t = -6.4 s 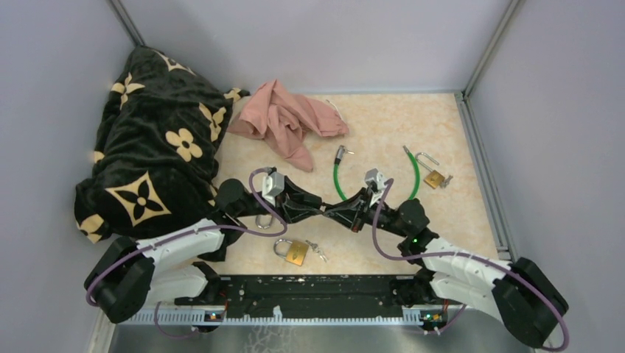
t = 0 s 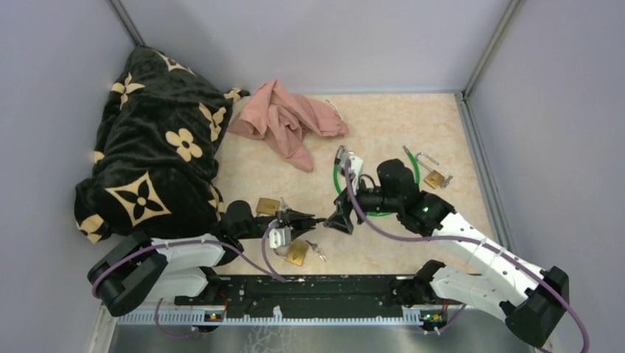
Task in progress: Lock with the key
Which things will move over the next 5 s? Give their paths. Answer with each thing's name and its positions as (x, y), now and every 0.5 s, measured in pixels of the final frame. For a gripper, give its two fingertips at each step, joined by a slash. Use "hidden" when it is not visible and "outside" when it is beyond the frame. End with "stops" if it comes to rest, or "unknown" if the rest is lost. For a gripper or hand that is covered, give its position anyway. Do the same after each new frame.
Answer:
robot's left gripper: (315, 217)/(316, 227) (314, 209)/(314, 218) (307, 206)/(308, 216) (305, 213)/(305, 224) (306, 212)/(307, 223) (311, 201)/(310, 232) (312, 203)/(310, 219) (311, 201)/(310, 212) (309, 212)/(306, 231) (301, 208)/(302, 225) (303, 215)/(302, 230)
robot's right gripper: (324, 222)/(334, 202) (324, 200)/(342, 187) (320, 228)/(324, 193) (310, 227)/(310, 200) (307, 222)/(307, 221) (315, 226)/(315, 224) (315, 232)/(315, 231) (313, 231)/(313, 231) (306, 229)/(314, 211) (323, 236)/(323, 200) (307, 227)/(304, 196)

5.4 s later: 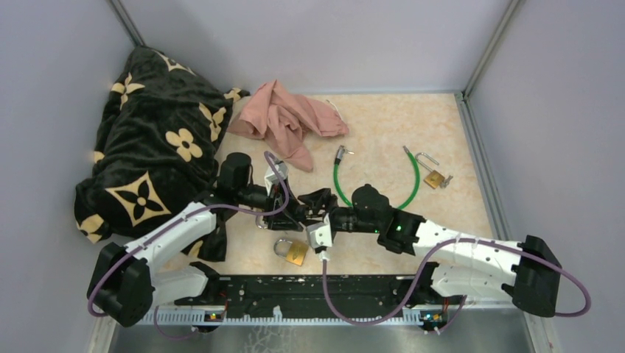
robot's left gripper: (306, 213)/(303, 227) (305, 212)/(302, 225) (305, 204)/(299, 231) (302, 206)/(299, 232) (302, 201)/(301, 221) (303, 203)/(300, 225) (303, 210)/(302, 217) stops
robot's right gripper: (300, 220)/(297, 199) (296, 211)/(295, 204) (297, 215)/(298, 207) (303, 212)/(304, 205) (300, 209)/(302, 201) (302, 213)/(303, 205) (301, 214)/(302, 207) (300, 219)/(303, 197) (308, 224)/(314, 196) (313, 232)/(317, 210) (314, 222)/(314, 221)

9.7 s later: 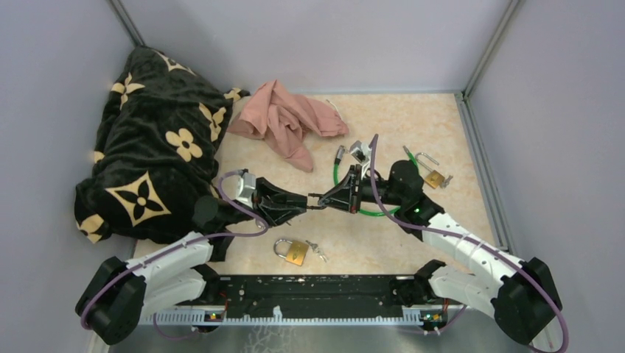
small dark padlock: (312, 202) (313, 199) (315, 195) (317, 192) (318, 189) (320, 186) (322, 183) (324, 180) (325, 176) (327, 173) (329, 170)
robot's left gripper: (305, 197)/(306, 207) (310, 199)/(310, 207) (314, 202)/(314, 212) (318, 199)/(318, 209) (319, 199)/(318, 208) (319, 196)/(319, 205) (323, 196)/(323, 205) (328, 194)/(328, 203) (332, 189)/(333, 198) (331, 175)/(333, 184) (332, 167)/(333, 175)
robot's right gripper: (318, 200)/(318, 199) (321, 206)/(321, 205) (319, 209)/(320, 208) (322, 209)/(322, 209) (322, 209)/(322, 208) (324, 208)/(324, 208) (322, 207)/(322, 206) (326, 201)/(326, 200) (328, 195)/(328, 194) (326, 179)/(326, 178) (324, 170)/(324, 169)

